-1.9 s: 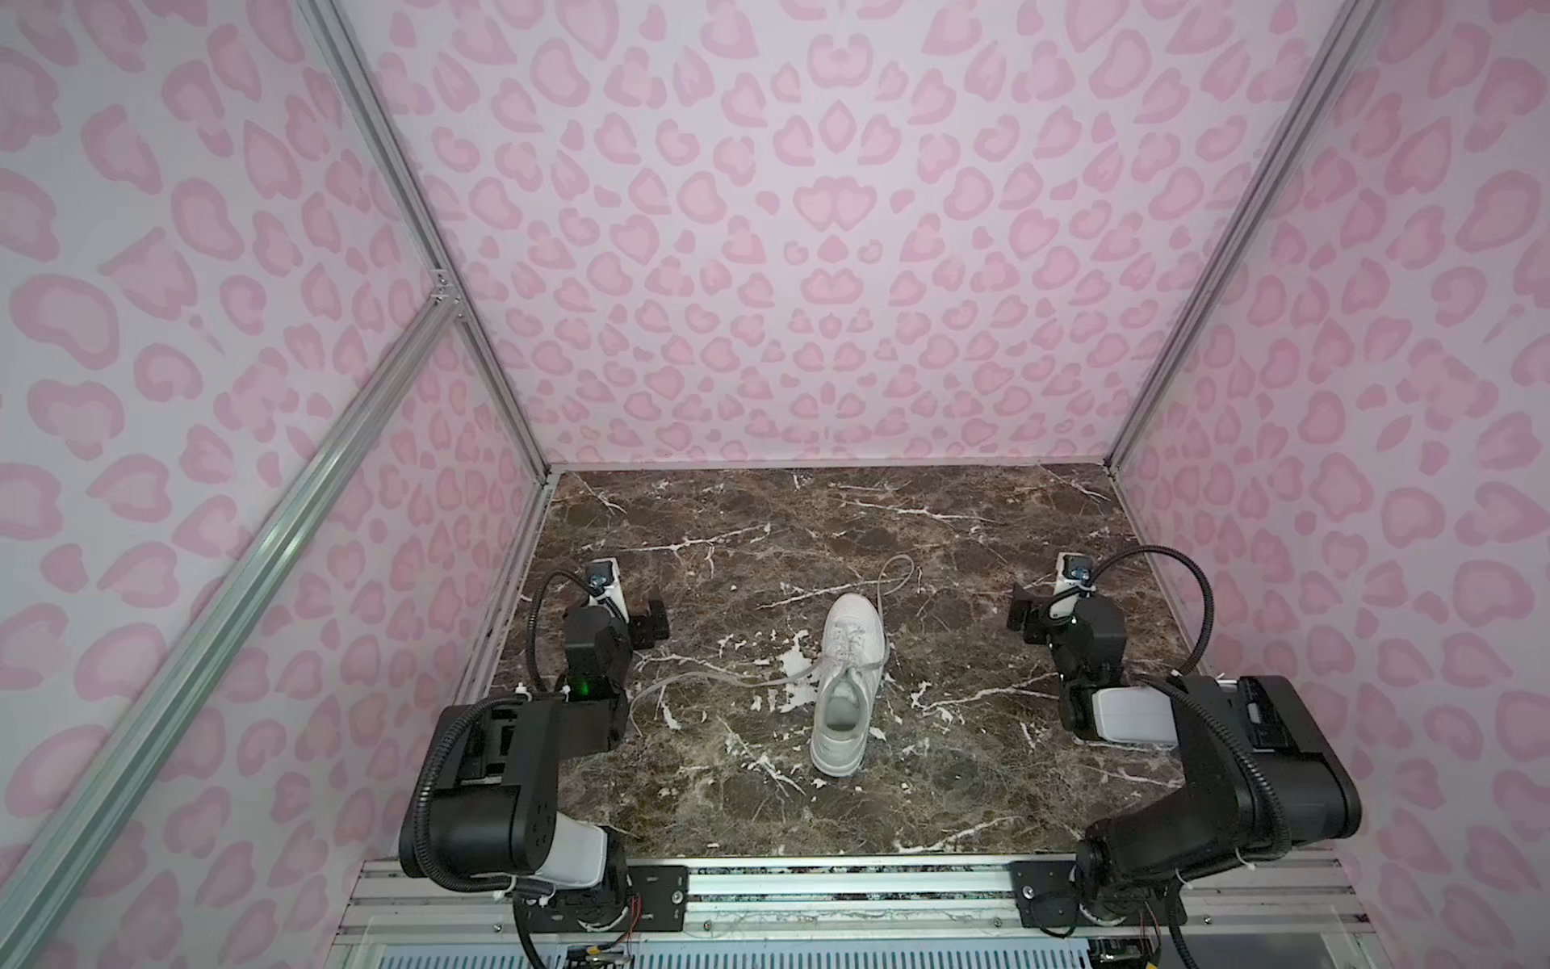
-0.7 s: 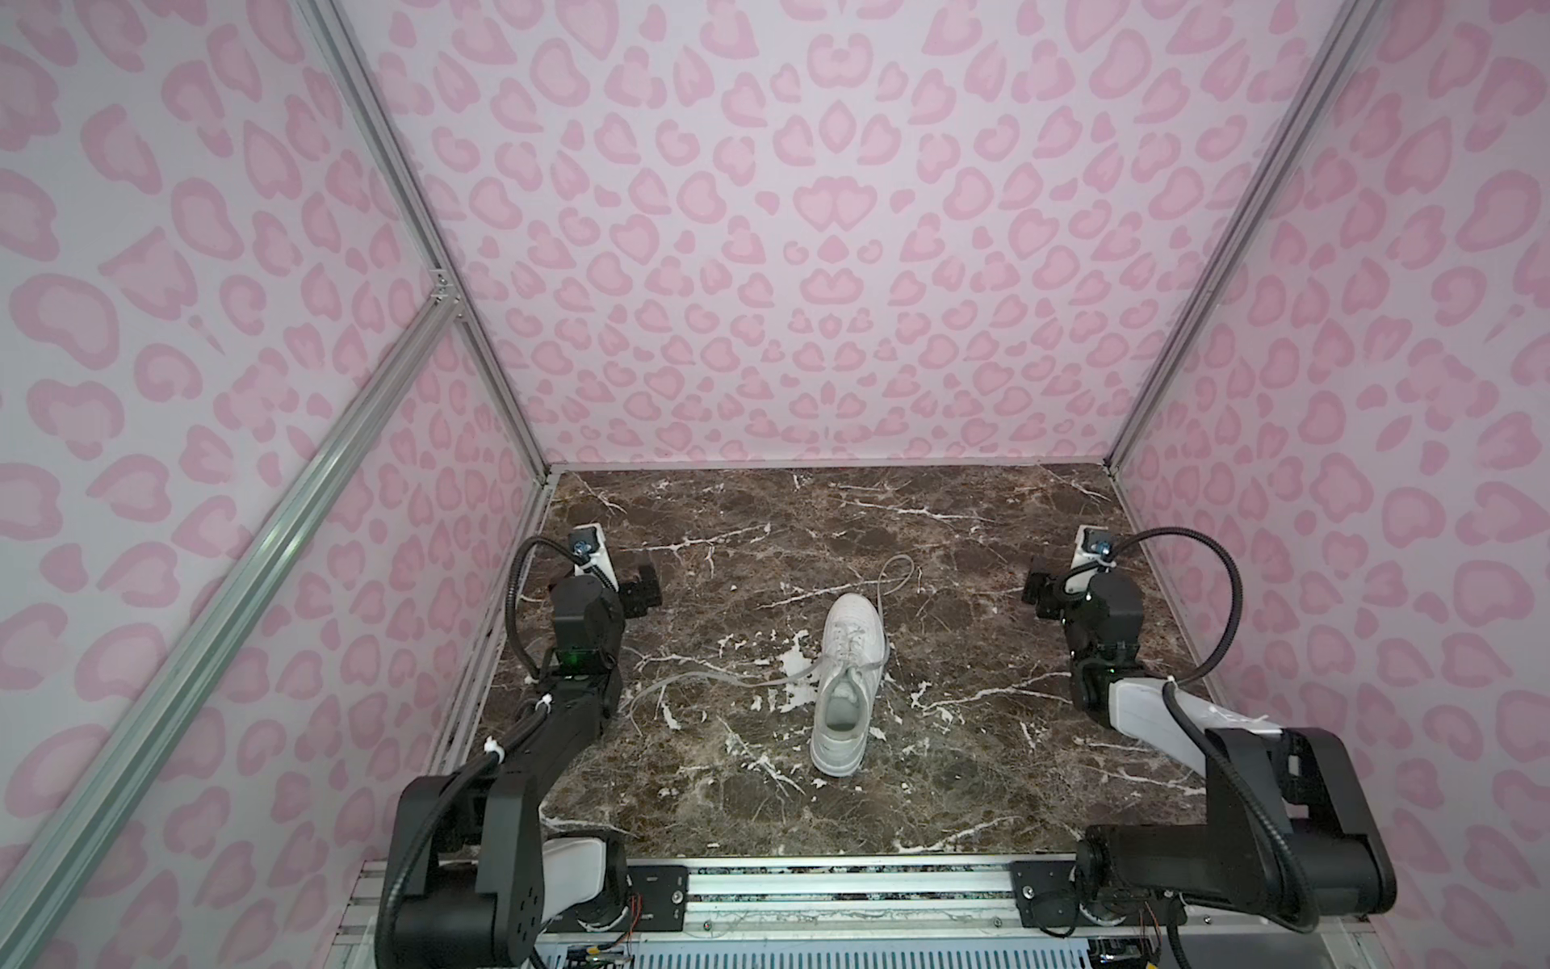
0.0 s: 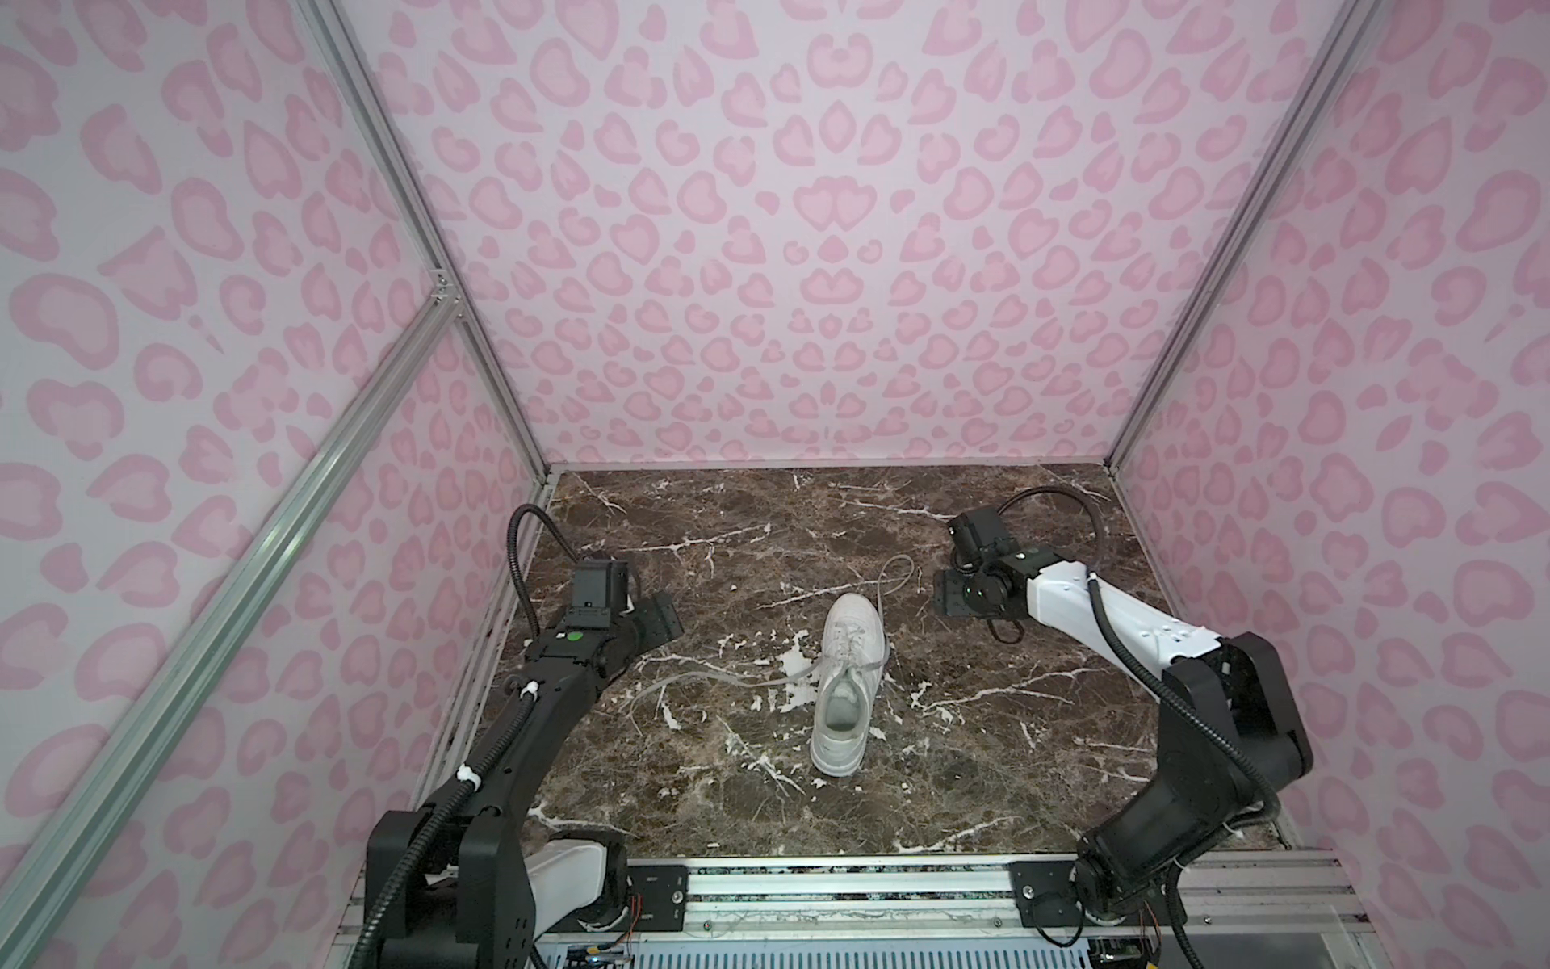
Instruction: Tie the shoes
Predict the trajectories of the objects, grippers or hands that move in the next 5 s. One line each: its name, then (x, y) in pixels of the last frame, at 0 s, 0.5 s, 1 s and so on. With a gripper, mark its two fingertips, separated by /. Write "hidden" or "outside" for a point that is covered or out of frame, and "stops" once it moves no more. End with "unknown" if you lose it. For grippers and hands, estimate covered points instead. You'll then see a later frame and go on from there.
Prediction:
white shoelace end: (886, 596) (886, 596) (886, 596) (886, 596) (884, 594) (859, 589) (797, 590) (785, 600) (773, 609) stops
robot's left gripper: (622, 631)/(670, 609) (640, 648)/(682, 626) (648, 656)/(687, 636) (668, 665)/(706, 647) (673, 671)/(712, 653) (679, 671)/(715, 653) (684, 666)/(716, 651) (689, 669)/(705, 661) (678, 668)/(704, 656) (687, 658)/(712, 652) (707, 655)/(709, 655)
robot's right gripper: (945, 598)/(995, 599) (909, 596)/(937, 598) (894, 571)/(913, 574) (903, 581)/(910, 582) (905, 566)/(905, 566) (852, 519)/(852, 519) (753, 500)/(753, 500) (738, 540)/(738, 540) (744, 553)/(769, 546) (810, 553)/(835, 548) (836, 559)/(860, 555)

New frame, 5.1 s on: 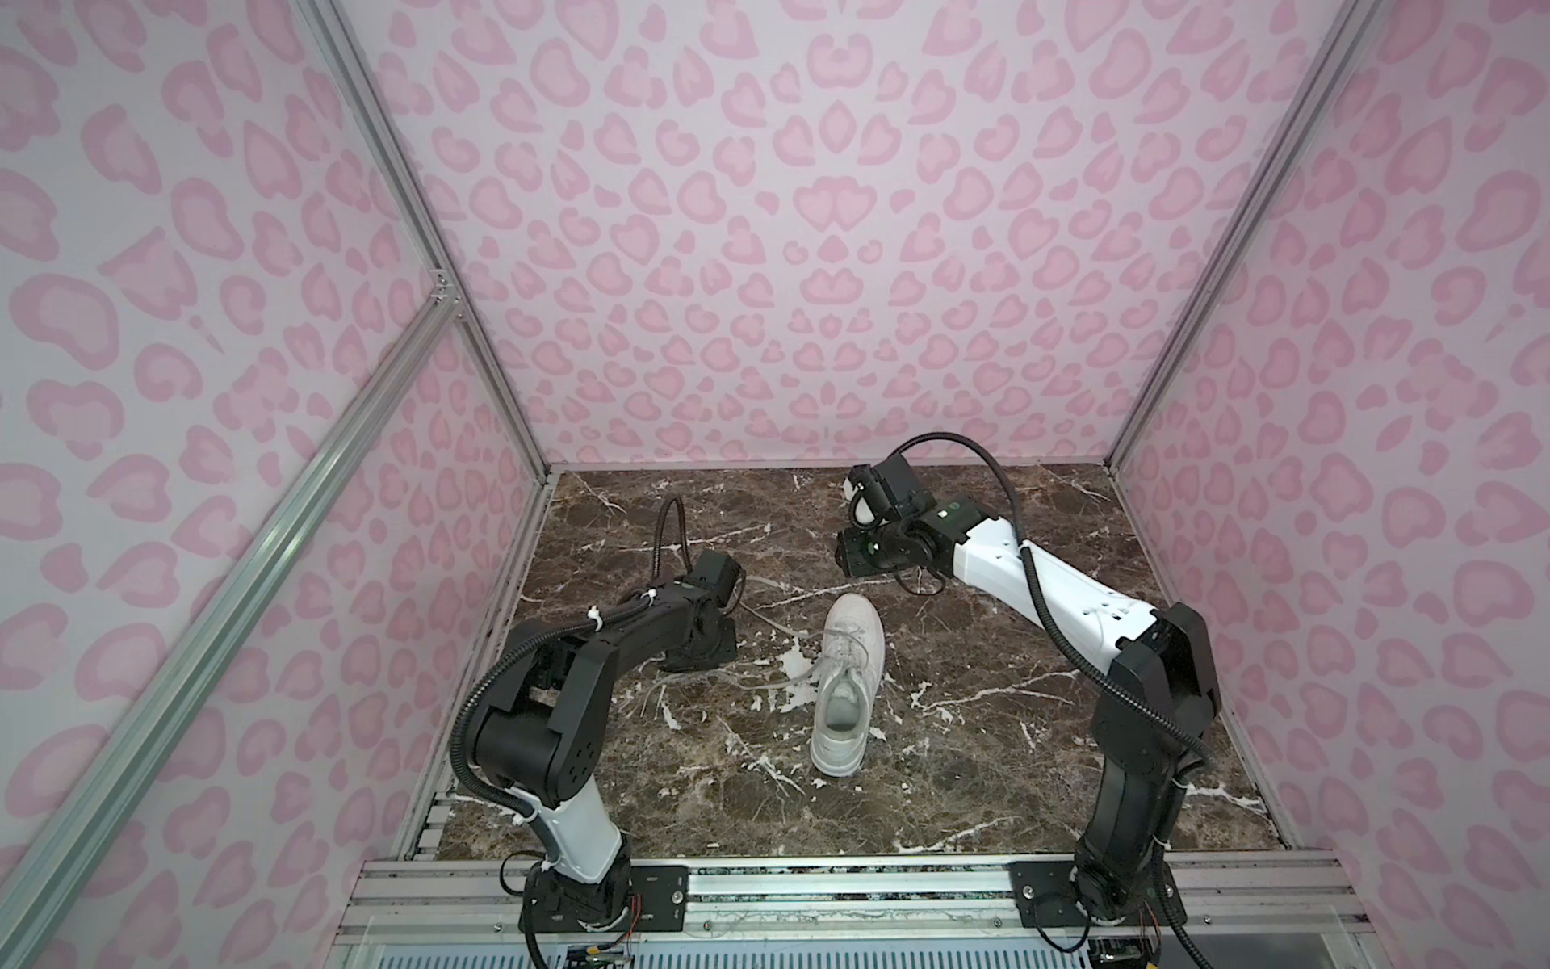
white shoelace end: (756, 676) (802, 619) (884, 625) (932, 647) (936, 646) (935, 641) (935, 640) (935, 640) (930, 640) (913, 650) (901, 655)
robot's left gripper: (711, 655)/(711, 655) (779, 533)/(779, 533) (973, 565)/(973, 565) (996, 654)/(998, 655) (937, 590)/(972, 611) (888, 587)/(926, 600) (846, 597)/(886, 606) (831, 618)/(870, 625) (829, 635)/(863, 639) stops
robot's right gripper: (838, 558)/(862, 554) (923, 576)/(948, 578) (1050, 591)/(1078, 604) (1060, 598)/(1088, 612) (1049, 613)/(1079, 627) (990, 666)/(1010, 670) (969, 686)/(984, 688) (969, 696)/(974, 697) (954, 679)/(954, 679) (898, 651)/(898, 651) (871, 642)/(871, 642)

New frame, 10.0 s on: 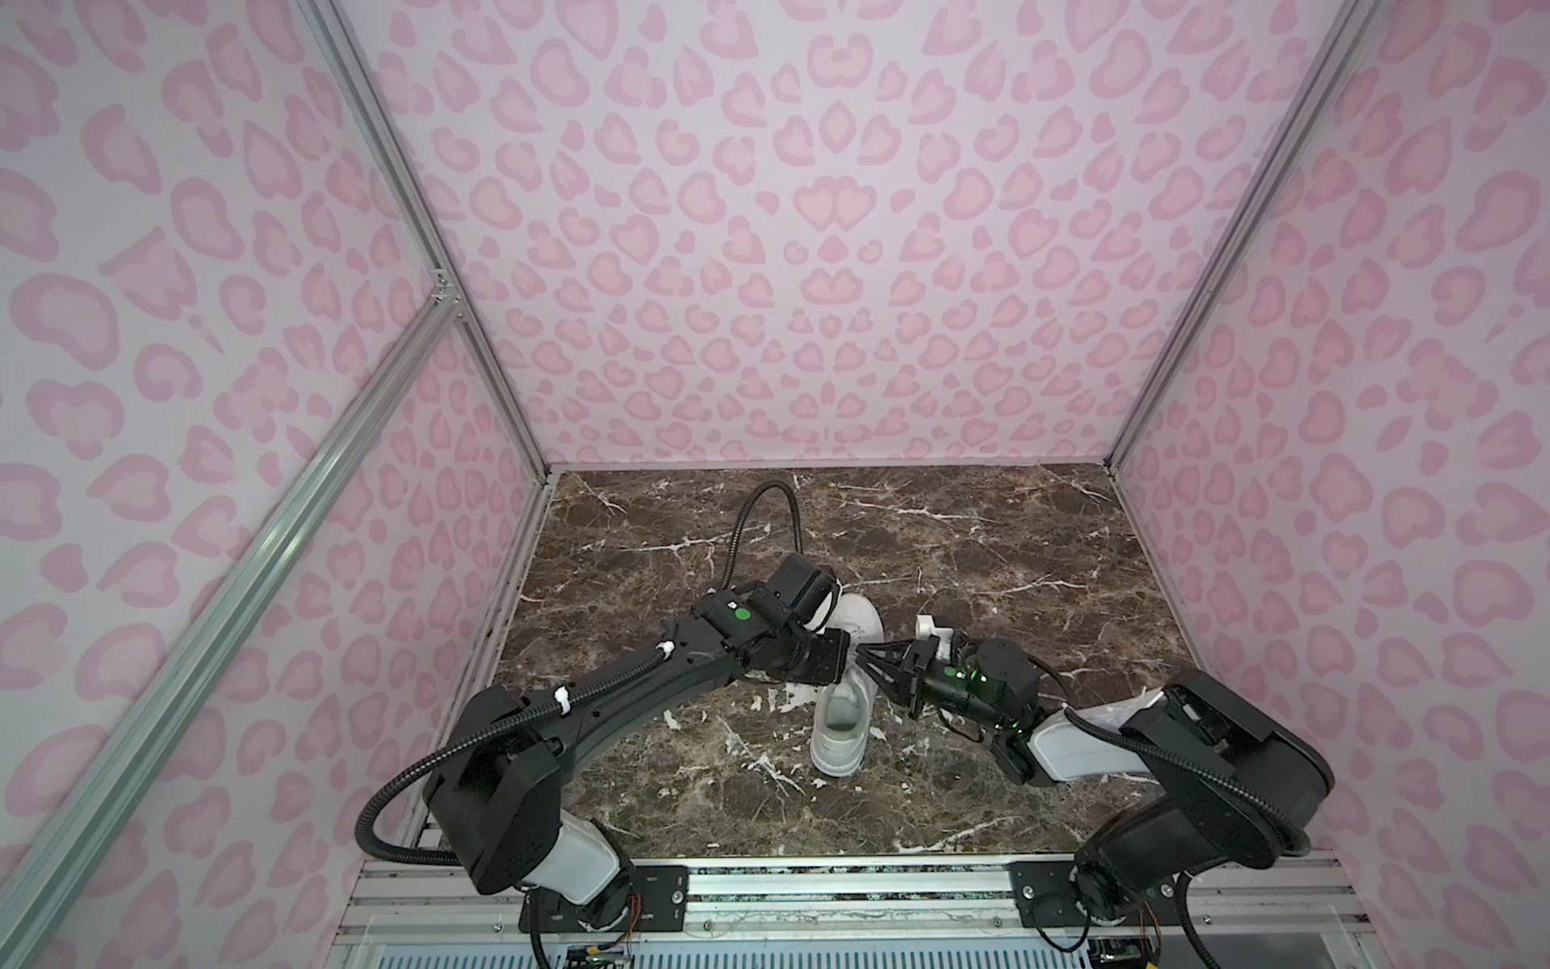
robot's left gripper: (844, 667)/(844, 667) (843, 630)/(843, 630) (871, 584)/(871, 584) (867, 578)/(867, 578) (861, 586)/(861, 586) (857, 591)/(857, 591) (796, 579)/(823, 577) (765, 615)/(792, 615) (760, 623)/(783, 623) stops
robot's right gripper: (859, 648)/(858, 657) (896, 620)/(899, 630) (907, 627)/(921, 625) (853, 638)/(863, 633) (846, 624)/(858, 618) (854, 620)/(857, 620) (866, 620)/(866, 620) stops

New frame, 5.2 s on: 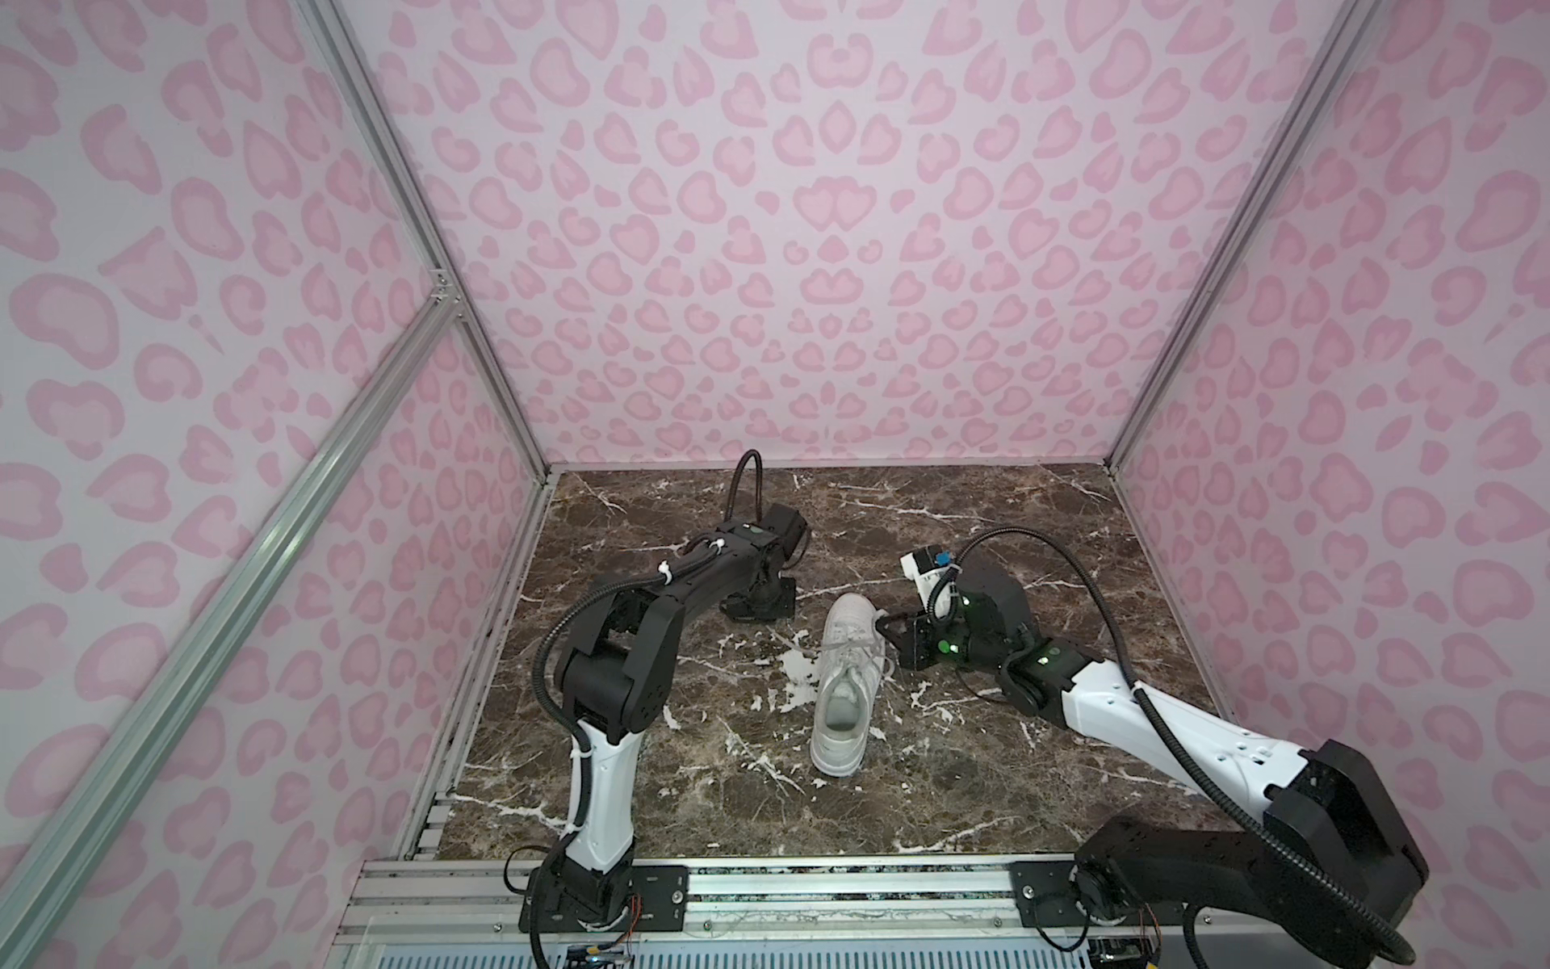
white sneaker: (848, 683) (848, 683) (848, 683) (848, 683) (845, 682) (838, 677) (838, 676) (838, 655) (836, 648) stops
white shoelace end: (790, 627) (770, 621) (765, 623) (762, 624) (759, 620) (752, 623) (755, 625) (754, 602) stops
white shoelace end: (872, 647) (900, 640) (940, 645) (974, 650) (974, 653) (969, 649) (973, 640) (974, 610) (971, 599) stops
robot's left gripper: (768, 614)/(768, 614) (698, 571)/(698, 571) (664, 573)/(664, 573) (682, 583)/(682, 583) (664, 566)/(664, 566) (644, 577)/(644, 577) (655, 582)/(655, 582) (652, 559)/(652, 559) (656, 577)/(656, 577) (651, 558)/(651, 558) (642, 562)/(642, 562)
robot's right gripper: (877, 624)/(877, 624) (917, 616)/(917, 616) (1024, 621)/(1024, 621) (1091, 630)/(1091, 630) (1080, 635)/(1080, 635) (1069, 635)/(1069, 635) (1079, 624)/(1079, 624) (1073, 581)/(1073, 581) (1070, 582)/(1070, 582) (1063, 562)/(1063, 562) (1054, 558)/(1054, 558)

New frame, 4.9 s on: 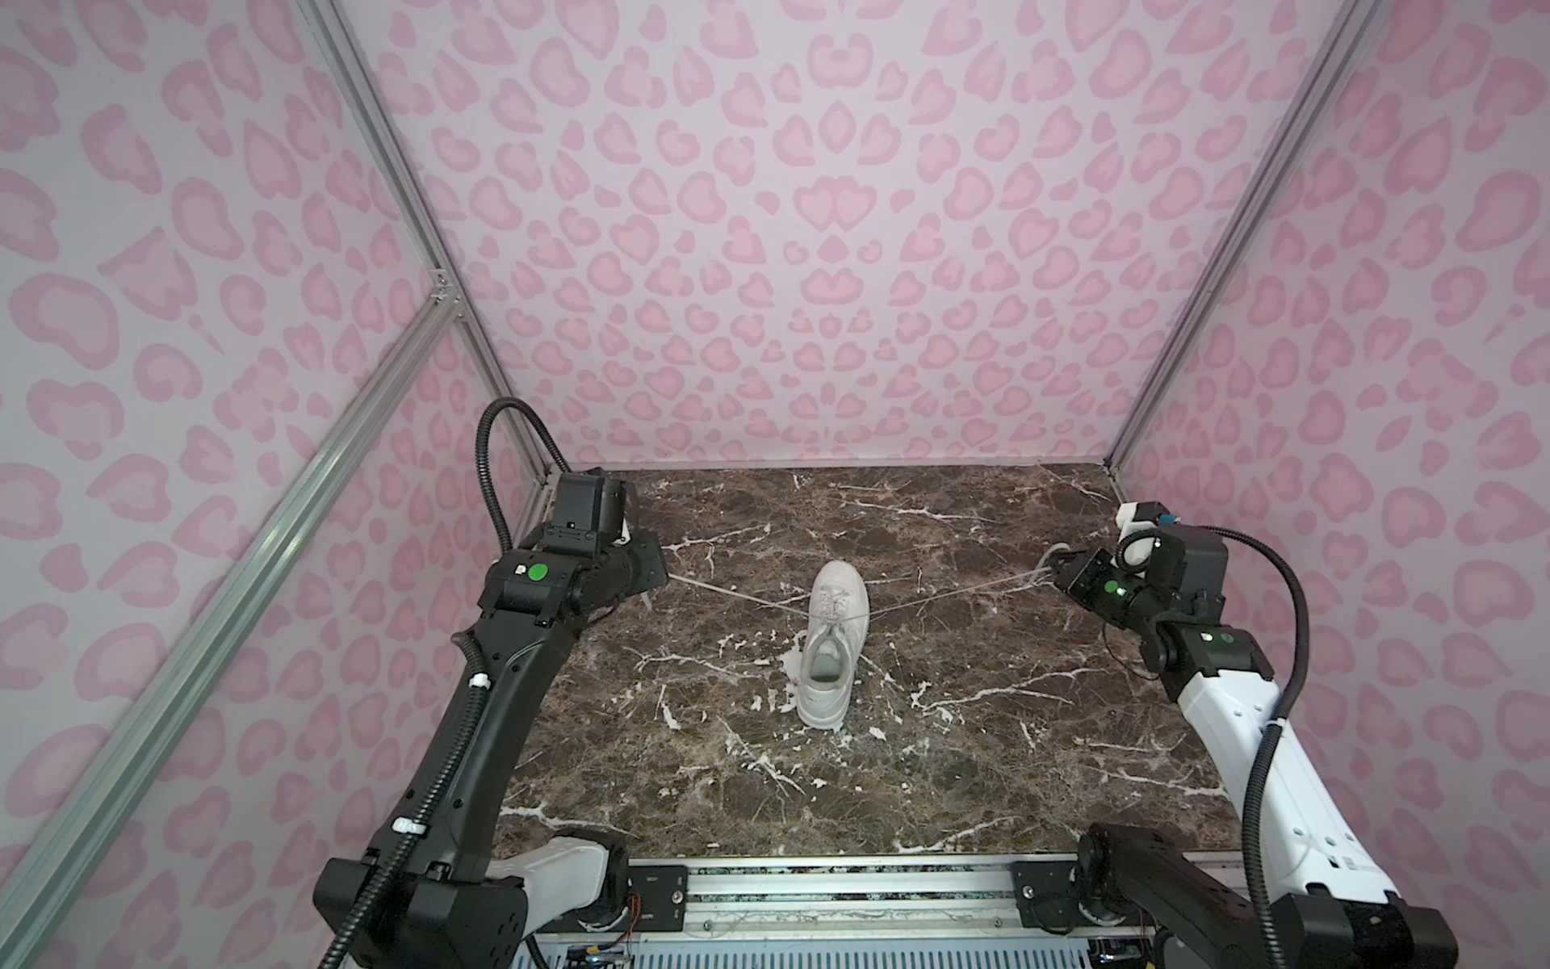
white shoelace end: (746, 598) (746, 598) (753, 601) (751, 615) (751, 624) (752, 627) (762, 643) (771, 650) (772, 653) stops
white shoelace end: (964, 591) (964, 591) (971, 594) (971, 612) (971, 625) (968, 630) (947, 644) (926, 636) (887, 607) (824, 586) (799, 596)
robot's left gripper: (643, 561)/(643, 561) (645, 564)/(645, 564) (654, 576)/(654, 576) (648, 607)/(648, 607) (651, 618)/(651, 618) (656, 619)/(656, 619) (691, 621)/(691, 621) (709, 629)/(709, 629) (708, 632)/(708, 632) (704, 657)/(704, 657) (704, 660)/(704, 660)
robot's right gripper: (1055, 557)/(1055, 557) (1058, 555)/(1058, 555) (1066, 555)/(1066, 555) (1073, 595)/(1073, 595) (1074, 620)/(1074, 620) (1072, 627)/(1072, 627) (1018, 613)/(1018, 613) (967, 583)/(967, 583) (889, 537)/(889, 537) (804, 533)/(804, 533) (768, 552)/(768, 552)

